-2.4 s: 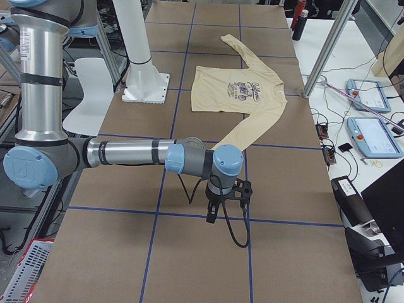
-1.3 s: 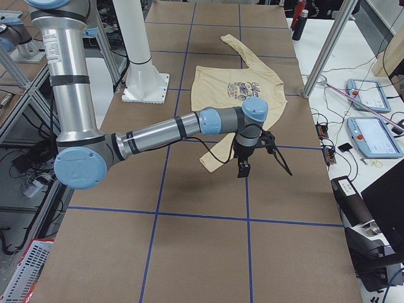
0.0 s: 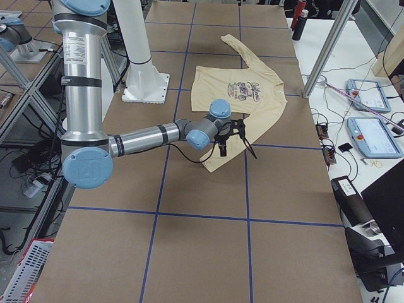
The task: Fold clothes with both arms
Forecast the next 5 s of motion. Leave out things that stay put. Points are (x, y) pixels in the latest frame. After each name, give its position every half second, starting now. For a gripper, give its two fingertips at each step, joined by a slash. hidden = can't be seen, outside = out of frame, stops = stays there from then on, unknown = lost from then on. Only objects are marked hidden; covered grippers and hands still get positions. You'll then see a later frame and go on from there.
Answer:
robot's right gripper: (221, 139)/(223, 155) (214, 147)/(215, 162) (212, 153)/(212, 168) (208, 156)/(208, 171) (207, 158)/(207, 172) (206, 160)/(206, 171) (208, 161)/(208, 165) (214, 152)/(214, 152) (231, 123)/(231, 123) (244, 88)/(244, 88) (257, 57)/(257, 58)

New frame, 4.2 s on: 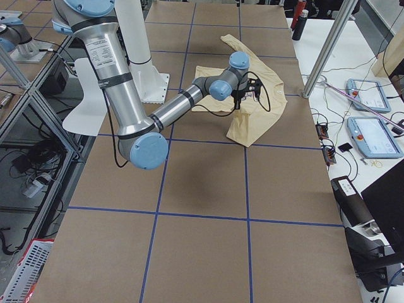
robot's left gripper: (242, 4)/(238, 8) (242, 4)/(238, 8) (241, 5)/(237, 8) (241, 5)/(238, 9) (242, 6)/(239, 9) (244, 6)/(241, 10) (245, 6)/(241, 10) (248, 8)/(245, 13) (241, 18)/(240, 23) (230, 27)/(230, 33) (229, 30)/(229, 36)
robot's right gripper: (237, 109)/(237, 109) (248, 76)/(248, 76) (260, 53)/(260, 54) (259, 59)/(260, 59) (256, 64)/(256, 64) (256, 62)/(257, 63) (254, 54)/(257, 64) (253, 54)/(255, 64) (251, 71)/(252, 82) (243, 90)/(245, 101) (239, 96)/(242, 107)

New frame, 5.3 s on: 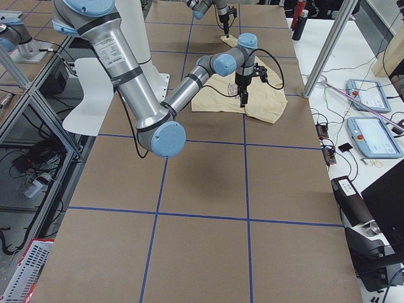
robot's left gripper: (227, 32)/(227, 38) (227, 34)/(226, 40) (226, 36)/(226, 40) (226, 37)/(226, 40) (226, 38)/(226, 39) (225, 38)/(225, 38) (240, 35)/(240, 35) (250, 29)/(250, 29) (259, 33)/(259, 33) (256, 51)/(256, 51) (259, 66)/(259, 66)
robot's right gripper: (239, 95)/(242, 107) (239, 95)/(242, 107) (239, 95)/(242, 107) (239, 94)/(242, 106) (239, 94)/(242, 106) (239, 95)/(242, 107) (239, 105)/(241, 117) (239, 117)/(242, 130) (240, 124)/(243, 138) (240, 126)/(243, 139) (240, 129)/(243, 142)

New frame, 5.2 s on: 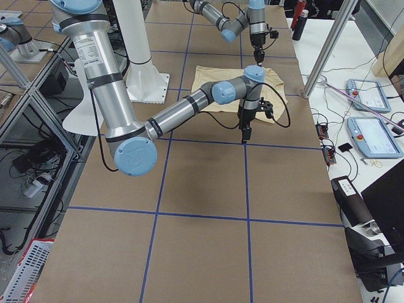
robot's left gripper: (259, 70)/(259, 70) (247, 90)/(247, 90) (240, 95)/(241, 97) (242, 85)/(243, 87) (236, 64)/(237, 66) (227, 52)/(228, 55) (223, 49)/(224, 52) stops
robot's right gripper: (240, 130)/(243, 143) (241, 131)/(244, 144) (242, 130)/(245, 143) (240, 125)/(242, 139) (236, 110)/(235, 124) (222, 97)/(219, 111) (205, 93)/(203, 106) (198, 97)/(196, 109) (197, 99)/(195, 111) (198, 101)/(195, 112) (198, 104)/(196, 113)

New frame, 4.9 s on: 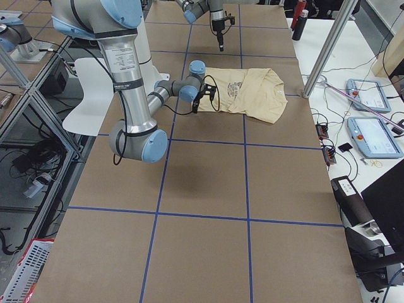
robot's left gripper: (221, 49)/(222, 52) (221, 49)/(222, 52) (221, 49)/(222, 52) (221, 49)/(222, 52) (221, 49)/(221, 52) (215, 54)/(216, 59) (207, 61)/(207, 67) (203, 63)/(203, 69) (201, 64)/(201, 71) (199, 66)/(199, 72) (199, 67)/(199, 72)
robot's right gripper: (198, 103)/(196, 113) (198, 106)/(196, 113) (197, 106)/(196, 112) (196, 108)/(196, 111) (195, 109)/(195, 109) (197, 107)/(197, 107) (198, 105)/(198, 105) stops

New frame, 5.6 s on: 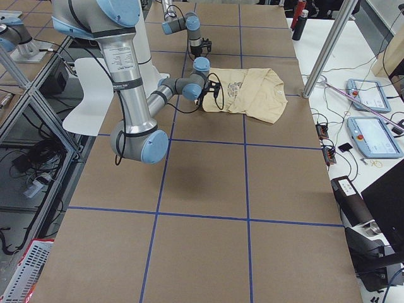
pale yellow long-sleeved shirt: (242, 93) (242, 93) (242, 93) (242, 93) (242, 92) (239, 91) (235, 91) (231, 90) (226, 91) (232, 92) (236, 92)
robot's left gripper: (199, 67)/(199, 72) (199, 67)/(199, 71) (199, 67)/(199, 70) (199, 67)/(199, 70) (198, 66)/(198, 66) (197, 65)/(197, 65) (193, 64)/(193, 65) (182, 62)/(182, 63) (184, 60)/(184, 60) (202, 53)/(202, 53) (218, 52)/(218, 52)
robot's right gripper: (201, 105)/(201, 105) (201, 105)/(201, 105) (201, 106)/(201, 106) (201, 106)/(201, 106) (202, 106)/(202, 106) (201, 104)/(201, 104) (194, 104)/(194, 105) (179, 105)/(179, 105) (182, 101)/(182, 101) (202, 98)/(202, 98) (220, 93)/(220, 93)

